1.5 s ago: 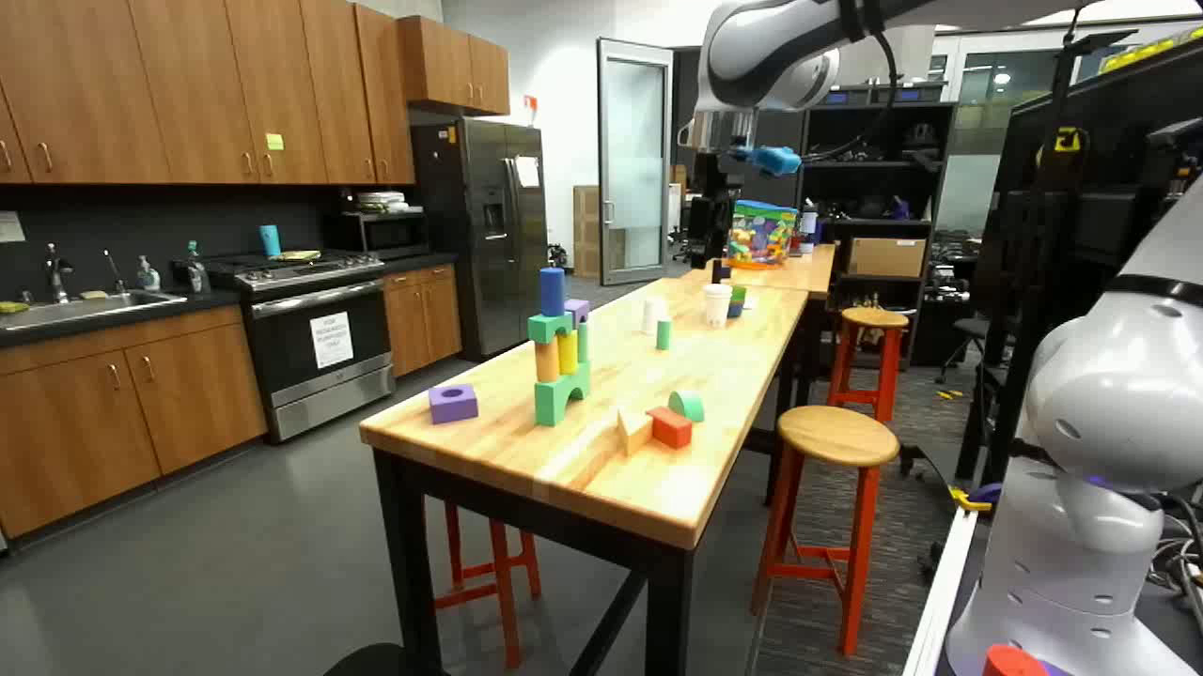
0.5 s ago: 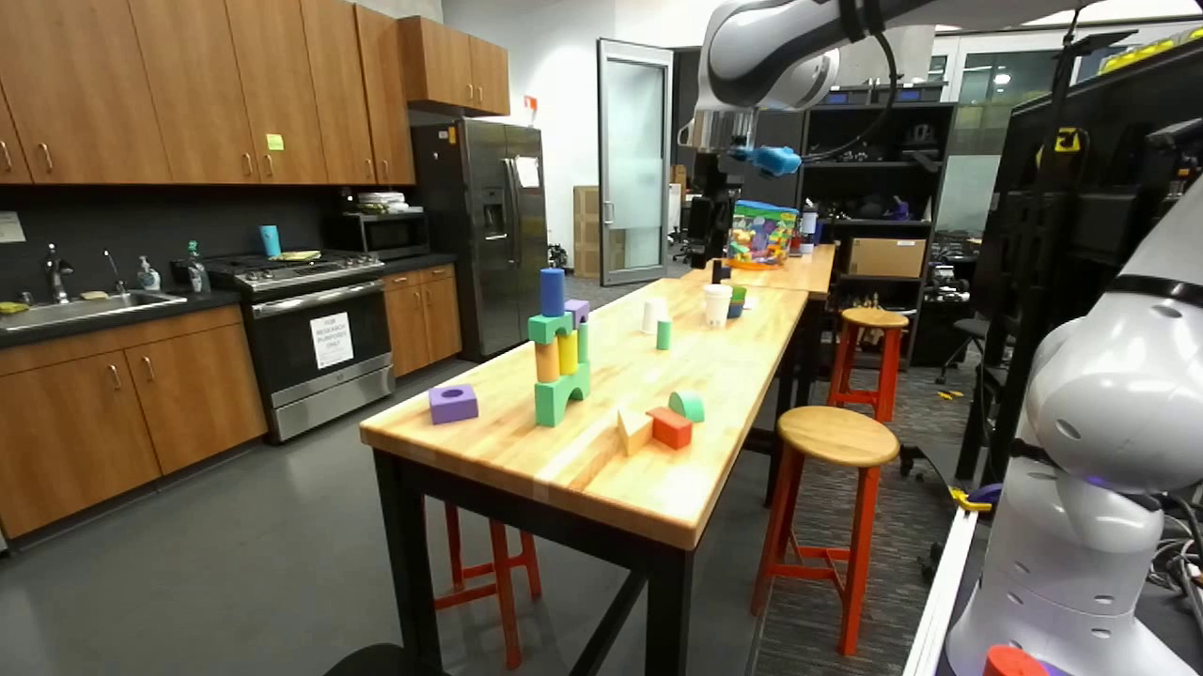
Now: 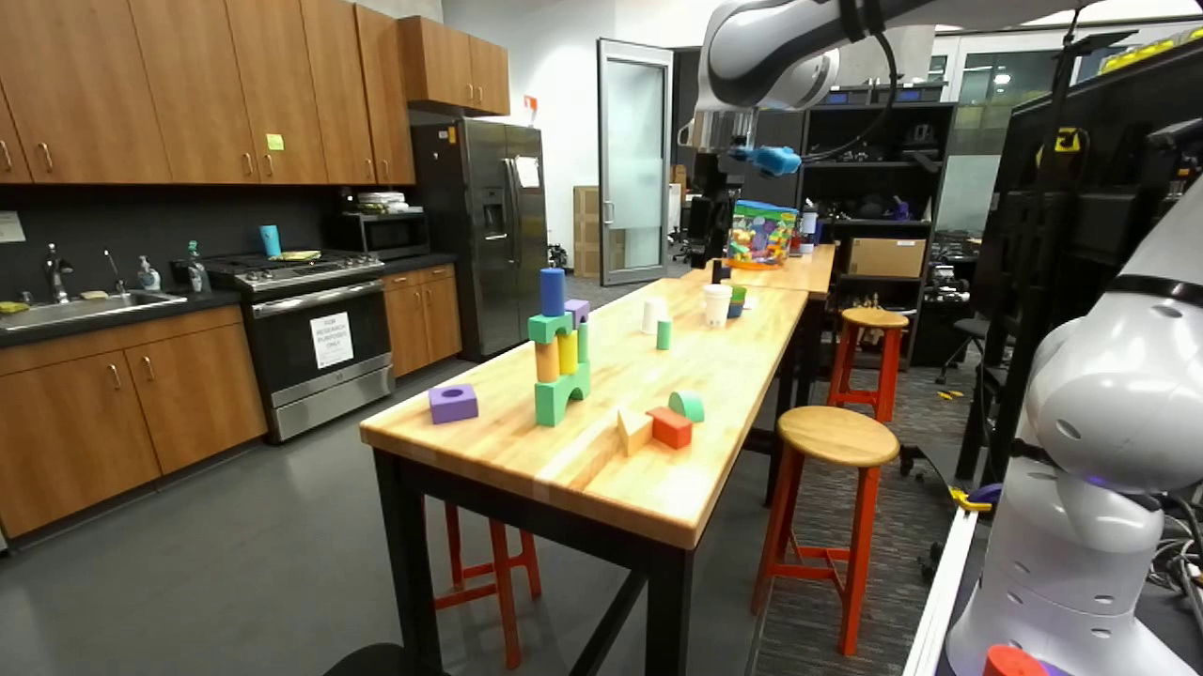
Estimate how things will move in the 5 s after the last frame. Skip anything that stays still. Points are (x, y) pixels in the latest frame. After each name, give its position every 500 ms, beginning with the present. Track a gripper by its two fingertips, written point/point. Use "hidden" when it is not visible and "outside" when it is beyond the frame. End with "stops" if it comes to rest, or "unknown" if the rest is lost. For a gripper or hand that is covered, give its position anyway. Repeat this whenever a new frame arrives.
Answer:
gripper: (714, 261)/(698, 271) (714, 261)/(698, 271) (714, 261)/(698, 271) (715, 268)/(698, 280) (711, 284)/(687, 298) (693, 282)/(666, 294) (690, 286)/(662, 297) (693, 294)/(665, 307) (701, 327)/(671, 340) (665, 285)/(632, 293) (668, 280)/(633, 286)

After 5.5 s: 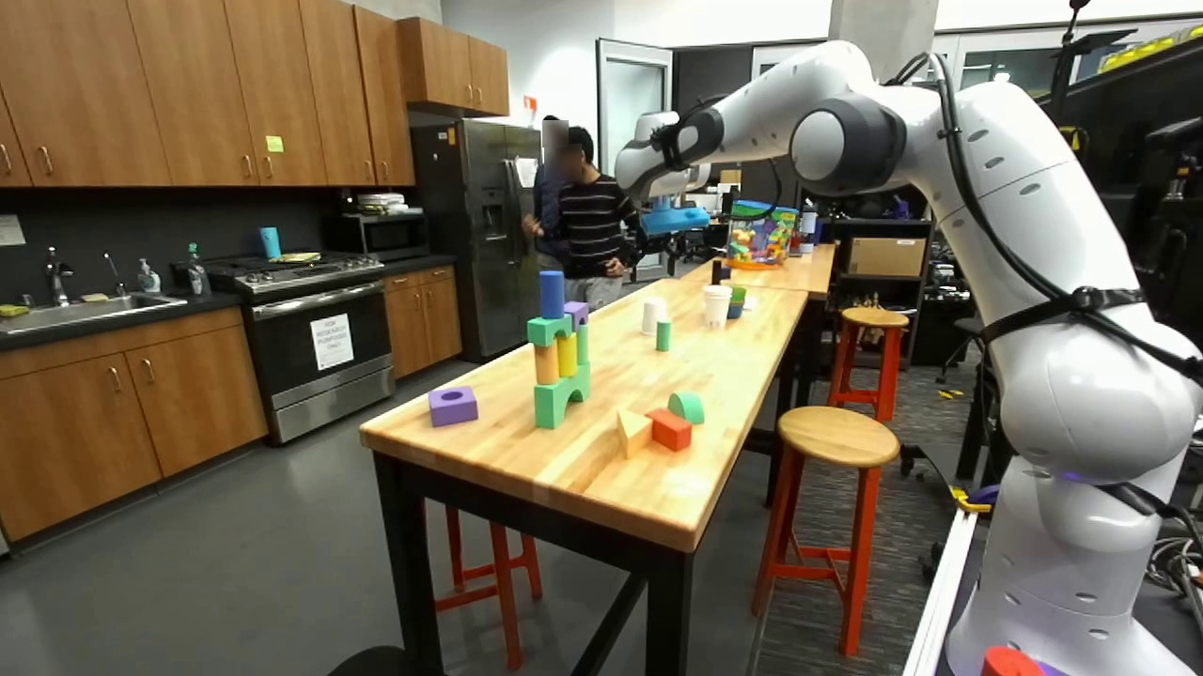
gripper: (670, 274)/(635, 280) (673, 280)/(638, 287) (678, 293)/(644, 300) (674, 298)/(641, 305) (668, 301)/(639, 308) (673, 300)/(647, 308) (675, 303)/(650, 312) (685, 310)/(660, 319) (681, 312)/(656, 322) (675, 312)/(650, 322) (670, 315)/(645, 325)

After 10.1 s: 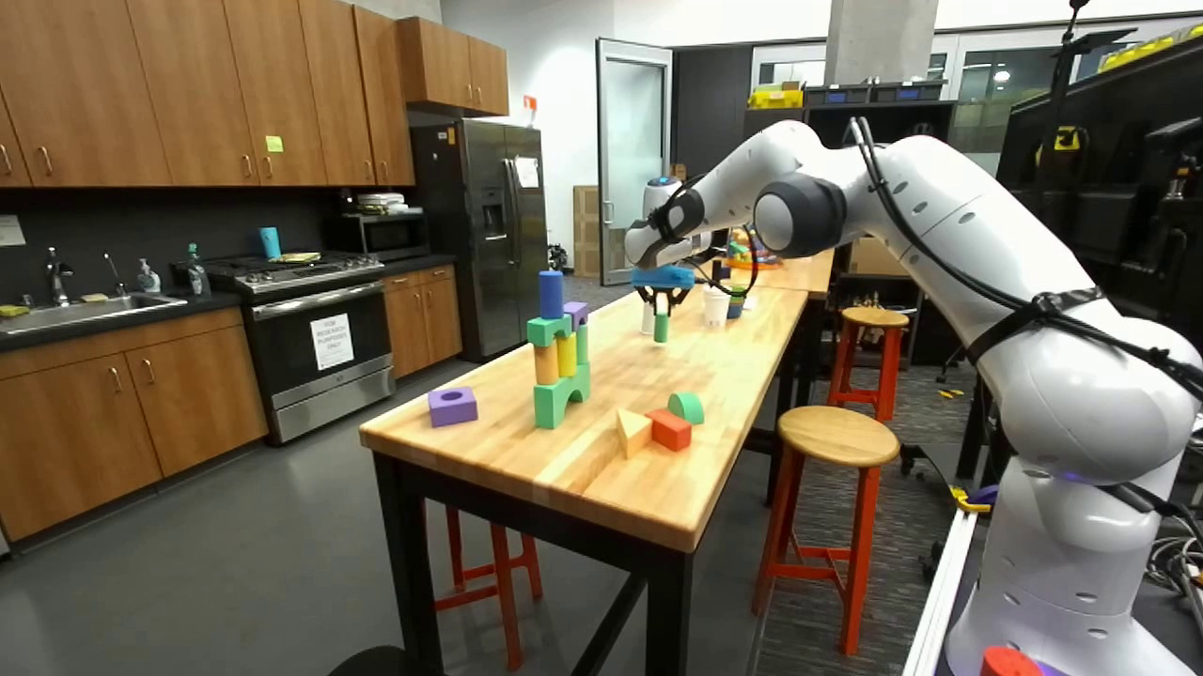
green cylinder block: (662, 327) (664, 310) (663, 288) (646, 273) (634, 272) (639, 280) (644, 285) (648, 281) (641, 295) (633, 300) (622, 284)
gripper: (669, 313)/(657, 313) (672, 296)/(660, 296) (675, 273)/(662, 273) (648, 253)/(636, 253) (641, 253)/(629, 254) (644, 267)/(631, 267) (658, 267)/(645, 266) (658, 266)/(645, 264) (656, 279)/(643, 277) (642, 289)/(628, 288) (633, 271)/(618, 269)

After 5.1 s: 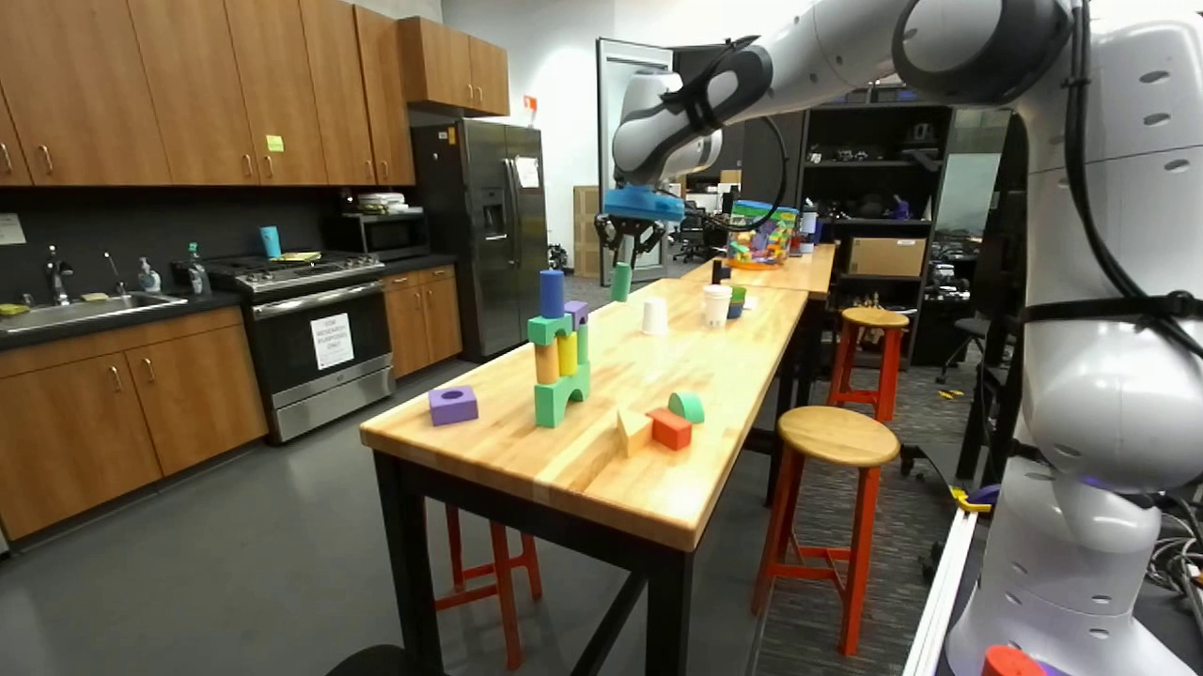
green cylinder block: (620, 282) (608, 276) (616, 274) (625, 271) (632, 269) (617, 269) (602, 269) (596, 269) (602, 278) stops
gripper: (631, 267)/(616, 266) (618, 261)/(602, 259) (618, 261)/(603, 260) (641, 263)/(626, 262) (638, 250)/(625, 249) (611, 249)/(597, 248) (610, 254)/(596, 253) (605, 252)/(590, 251) (610, 261)/(595, 260) (623, 274)/(609, 272) (617, 267)/(604, 264)

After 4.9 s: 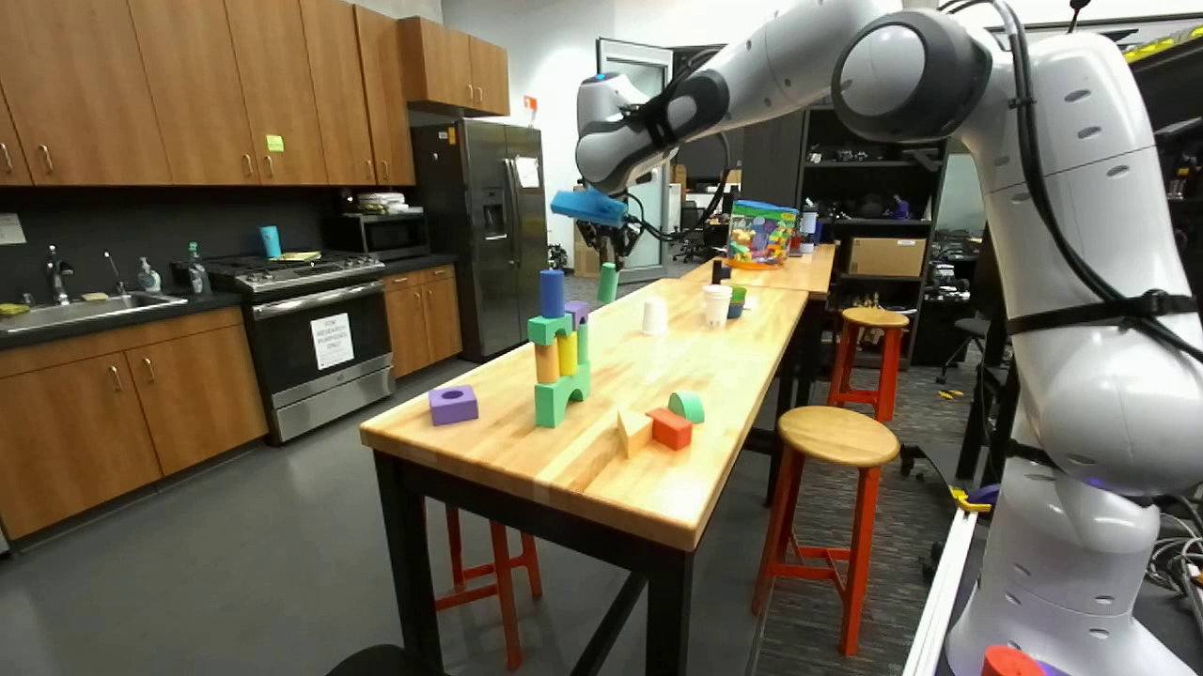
green cylinder block: (607, 284) (603, 281) (595, 276) (590, 274) (590, 277) (589, 277) (586, 274) (584, 274) stops
gripper: (619, 269)/(606, 265) (614, 266)/(601, 263) (609, 259)/(596, 255) (596, 255)/(581, 252) (596, 261)/(581, 259) (600, 258)/(584, 258) (595, 257)/(579, 256) (593, 257)/(577, 256) (590, 255)/(573, 255) stops

